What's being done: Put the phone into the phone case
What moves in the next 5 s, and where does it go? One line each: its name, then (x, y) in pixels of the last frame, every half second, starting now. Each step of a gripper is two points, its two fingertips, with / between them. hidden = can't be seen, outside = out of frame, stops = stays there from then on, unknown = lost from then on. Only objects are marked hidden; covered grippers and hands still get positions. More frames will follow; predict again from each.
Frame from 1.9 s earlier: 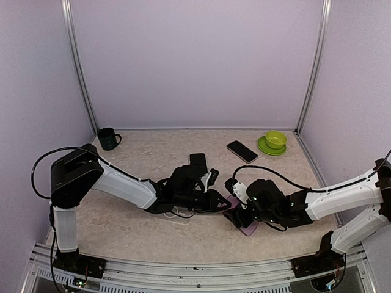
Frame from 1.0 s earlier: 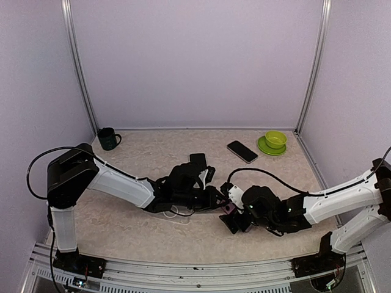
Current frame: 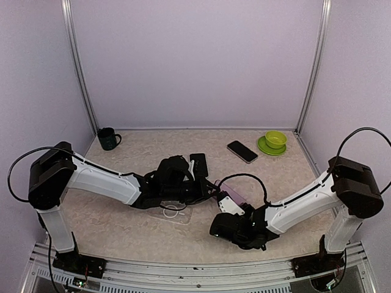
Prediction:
pink phone with black screen: (236, 201) (234, 203) (233, 204) (223, 201) (214, 205) (209, 214) (206, 221) (203, 228) (202, 230) (202, 228) (200, 216)
robot's left gripper: (216, 191)/(218, 190) (215, 190)/(218, 188) (206, 189)/(216, 183) (192, 179)/(206, 175) (180, 174)/(189, 177) (185, 181)/(186, 193) (191, 196)/(191, 209) (199, 211)/(198, 222) (204, 221)/(204, 225) (204, 219)/(204, 222) (196, 202)/(197, 204)
robot's right gripper: (235, 211)/(243, 205) (237, 208)/(242, 204) (240, 208)/(241, 207) (231, 208)/(232, 207) (222, 217)/(223, 215) (218, 230)/(218, 229) (215, 240)/(215, 239) (214, 241)/(214, 240) (214, 241)/(214, 240) (214, 241)/(215, 238) (211, 235)/(219, 212)

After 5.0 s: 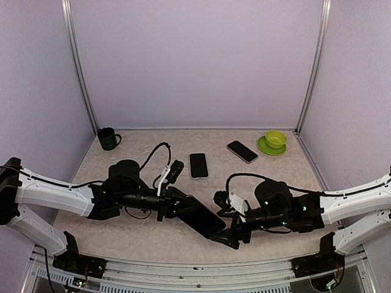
pink phone with black screen: (200, 217) (200, 206) (200, 195) (203, 191) (205, 190) (208, 192) (209, 193) (211, 192) (215, 192) (218, 194) (218, 195)
robot's left gripper: (198, 204)/(198, 206) (191, 189)/(191, 190) (190, 182)/(190, 182) (193, 181)/(193, 181) (194, 180)/(194, 179) (197, 182)/(197, 182) (198, 182)/(198, 181) (194, 183)/(195, 182) (174, 177)/(178, 174) (153, 182)/(161, 177) (144, 189)/(153, 183)
robot's right gripper: (210, 237)/(218, 214) (215, 214)/(226, 195) (219, 200)/(229, 188) (216, 202)/(221, 191) (213, 201)/(215, 193) (211, 200)/(212, 196) (213, 195)/(213, 195) (214, 196)/(214, 196) (218, 194)/(219, 194) stops

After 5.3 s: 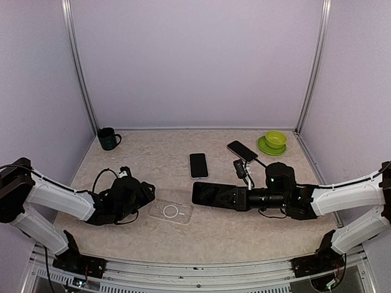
pink phone with black screen: (218, 196) (220, 197) (221, 197) (221, 196) (222, 198) (222, 204) (218, 207) (212, 209) (207, 210) (205, 211) (203, 211)
clear phone case: (170, 212) (171, 212) (175, 212) (184, 214) (193, 215) (200, 216) (200, 216) stops
robot's left gripper: (143, 193)/(153, 187) (145, 203)/(156, 197) (154, 206)/(165, 201) (163, 209)/(174, 204) (173, 211)/(184, 207) (179, 212)/(190, 209) (179, 209)/(190, 205) (178, 208)/(189, 205) (178, 210)/(189, 207) (179, 212)/(190, 209) (180, 212)/(191, 209)
robot's right gripper: (218, 197)/(218, 197) (219, 198)/(219, 198) (219, 198)/(220, 198) (219, 198)/(220, 198) (222, 197)/(223, 197) (221, 205)/(222, 206) (219, 209)/(220, 209) (214, 209)/(215, 210) (209, 209)/(210, 210) (208, 211)/(209, 212) (206, 211)/(206, 212)

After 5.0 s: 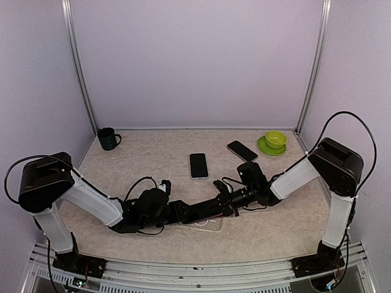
pink phone with black screen: (203, 211) (203, 211) (203, 211) (203, 211) (203, 212) (202, 210) (203, 205) (203, 201) (201, 199) stops
clear phone case: (200, 219) (201, 218) (202, 216) (203, 215) (202, 215) (202, 213) (203, 208) (203, 204) (201, 201) (199, 199) (199, 198)
robot's left gripper: (180, 212)/(191, 209) (182, 212)/(193, 209) (182, 213)/(194, 210) (182, 213)/(193, 210) (180, 213)/(192, 210) (173, 210)/(185, 206) (179, 202)/(188, 198) (182, 203)/(191, 200) (187, 201)/(194, 198) (193, 203)/(197, 202) (195, 202)/(197, 201)
robot's right gripper: (206, 211)/(206, 212) (206, 211)/(207, 212) (206, 212)/(207, 213) (206, 213)/(206, 214) (205, 212)/(205, 213) (205, 210)/(206, 210) (205, 202)/(205, 203) (206, 203)/(206, 203) (205, 201)/(205, 201) stops

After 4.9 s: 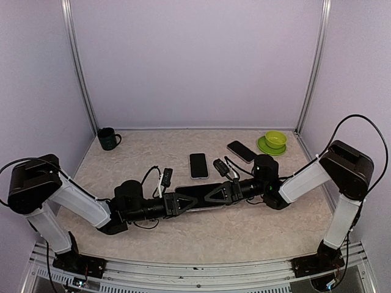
pink phone with black screen: (199, 197) (200, 198) (198, 199) (194, 198) (196, 199) (202, 204) (206, 207) (205, 207) (204, 205) (201, 202) (197, 199)
clear phone case: (199, 198) (200, 200) (198, 200) (194, 199) (196, 200) (202, 204) (206, 207) (205, 207) (204, 205) (201, 202) (197, 199)
robot's left gripper: (195, 202)/(197, 201) (196, 204)/(198, 203) (194, 203)/(195, 202) (190, 202)/(191, 201) (190, 201)/(191, 201) (197, 208)/(197, 208) (200, 211)/(200, 211) (200, 210)/(200, 210) (199, 208)/(199, 208) (196, 205)/(196, 205) (192, 202)/(192, 202)
robot's right gripper: (205, 199)/(205, 200) (205, 202)/(205, 203) (209, 200)/(209, 201) (222, 194)/(223, 195) (229, 199)/(229, 200) (232, 195)/(227, 196) (230, 198)/(225, 199) (226, 203)/(224, 203) (223, 200)/(222, 200) (222, 198)/(220, 200) (217, 206)/(216, 207)

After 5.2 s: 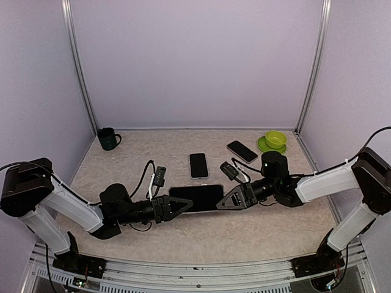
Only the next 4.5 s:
pink phone with black screen: (196, 198) (196, 199) (197, 201) (199, 205) (202, 207) (204, 209) (204, 211) (204, 211) (204, 210) (205, 207)
clear phone case: (196, 198) (196, 199) (197, 201) (199, 205) (202, 208) (204, 210) (204, 212) (204, 212) (204, 210) (205, 208)
robot's left gripper: (192, 202)/(192, 203) (192, 203)/(192, 203) (192, 205)/(192, 205) (195, 207)/(195, 208) (197, 211)/(198, 211) (200, 212)/(201, 212) stops
robot's right gripper: (217, 207)/(216, 208) (217, 208)/(216, 208) (219, 204)/(222, 199) (225, 197)/(232, 181) (213, 216)/(221, 189) (204, 223)/(212, 193) (203, 228)/(208, 200) (198, 225)/(208, 197) (196, 224)/(207, 196) (197, 221)/(206, 199)

